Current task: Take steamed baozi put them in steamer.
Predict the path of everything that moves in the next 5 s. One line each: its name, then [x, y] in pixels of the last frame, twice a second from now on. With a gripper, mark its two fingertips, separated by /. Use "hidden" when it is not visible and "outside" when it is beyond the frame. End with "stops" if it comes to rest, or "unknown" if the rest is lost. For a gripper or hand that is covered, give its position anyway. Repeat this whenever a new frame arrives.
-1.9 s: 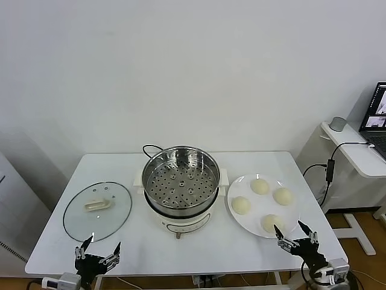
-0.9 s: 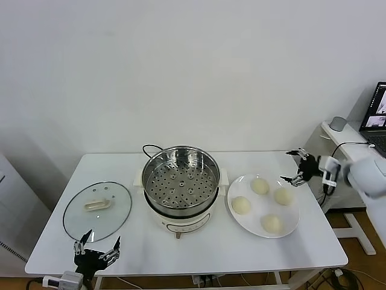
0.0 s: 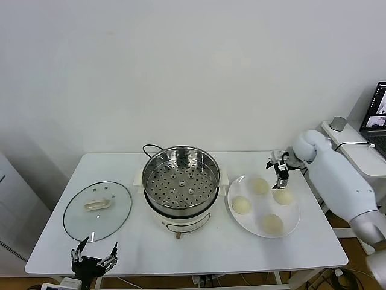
white baozi: [260, 186] [260, 186] [260, 186] [258, 179] [256, 173] [253, 166] [223, 138] [198, 140] [182, 151] [179, 158] [177, 163]
right gripper: [272, 188]/[266, 168] [267, 193]/[259, 175] [264, 196]/[258, 178] [262, 188]/[256, 171] [259, 181]/[255, 165] [256, 173]/[253, 159] [226, 145]/[221, 131] [204, 144]/[193, 133] [192, 152]/[175, 145] [190, 160]/[171, 152] [191, 166]/[168, 154]

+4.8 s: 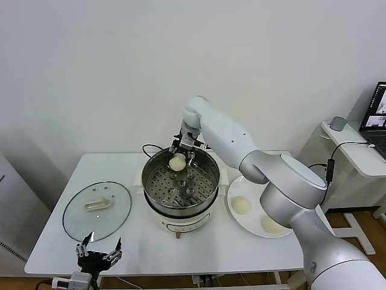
right gripper: [189, 165]/[170, 155] [194, 167]/[165, 152] [194, 150]/[171, 141] [212, 140]/[194, 123] [228, 166]/[215, 147] [244, 192]/[236, 172] [249, 209]/[242, 187] [246, 214]/[240, 193] [245, 215]/[239, 195] [243, 214]/[239, 196] [243, 208]/[241, 192]

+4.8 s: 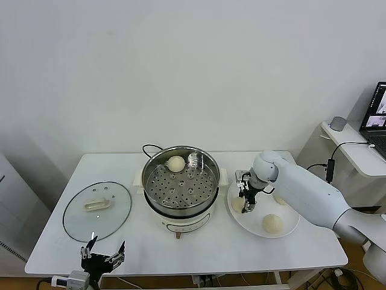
white baozi: [241, 204] [244, 194] [238, 158] [195, 155] [168, 169] [161, 180] [160, 184] stops
left gripper: [98, 236]/[125, 240] [100, 232]/[127, 237] [98, 227]/[125, 233] [98, 225]/[126, 230] [100, 223]/[127, 228] [101, 222]/[129, 227] [103, 222]/[131, 228] [102, 225]/[130, 231] [102, 228]/[129, 233] [101, 232]/[128, 236] [101, 234]/[128, 239]
right gripper: [242, 213]/[239, 196] [245, 202]/[244, 187] [239, 166]/[238, 150] [197, 163]/[196, 147] [169, 177]/[169, 160] [161, 188]/[161, 171] [159, 192]/[160, 175] [199, 194]/[196, 176] [239, 197]/[233, 177] [273, 203]/[263, 182] [278, 224]/[268, 202]

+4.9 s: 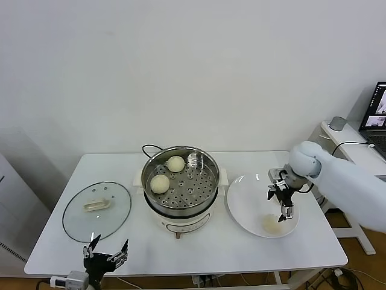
white baozi: [272, 224] [272, 224] [272, 224] [272, 219] [260, 186] [224, 156] [192, 168] [185, 188] [183, 199] stops
left gripper: [101, 234]/[128, 239] [101, 234]/[128, 239] [101, 235]/[127, 239] [101, 234]/[128, 238] [98, 230]/[125, 235] [94, 226]/[122, 231] [93, 225]/[121, 229] [95, 225]/[124, 228] [96, 225]/[124, 229] [97, 224]/[125, 228] [99, 225]/[126, 228]
right gripper: [278, 222]/[268, 200] [278, 231]/[268, 209] [276, 233]/[267, 212] [275, 226]/[268, 210] [262, 191]/[258, 178] [228, 159]/[221, 147] [202, 167]/[185, 161] [196, 185]/[176, 185] [194, 197]/[174, 198] [197, 188]/[168, 186] [235, 171]/[217, 157]

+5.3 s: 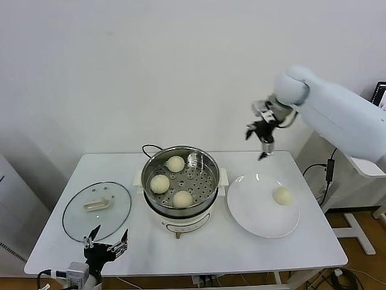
white baozi: [283, 196] [283, 196] [283, 196] [283, 196] [283, 196] [282, 194] [265, 182] [228, 161] [209, 159] [202, 172] [201, 175]
left gripper: [100, 225]/[127, 228] [100, 229]/[127, 233] [99, 232]/[126, 236] [100, 233]/[127, 237] [100, 234]/[127, 237] [101, 232]/[127, 236] [101, 228]/[128, 232] [100, 222]/[127, 226] stops
right gripper: [258, 160]/[246, 140] [282, 185]/[271, 165] [289, 199]/[279, 180] [288, 206]/[278, 187] [286, 206]/[277, 188] [283, 202]/[277, 186] [266, 189]/[262, 174] [229, 169]/[227, 153] [210, 168]/[208, 151] [203, 180]/[200, 163] [201, 182]/[199, 163]

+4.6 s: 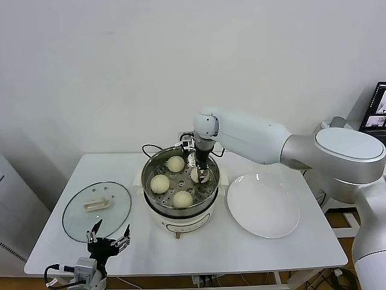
left gripper: [102, 219]/[129, 224] [101, 221]/[128, 225] [95, 212]/[124, 213] [93, 205]/[121, 205] [93, 201]/[112, 202] [93, 196]/[102, 199] [93, 191]/[92, 196] [91, 187]/[90, 193] [88, 183]/[88, 191] [87, 183]/[88, 190] [89, 187]/[90, 192]
right gripper: [201, 182]/[199, 166] [201, 182]/[199, 163] [194, 148]/[192, 127] [203, 124]/[217, 106] [221, 143]/[237, 131] [239, 161]/[257, 156] [257, 180]/[277, 181] [258, 184]/[278, 185] [259, 188]/[279, 189] stops

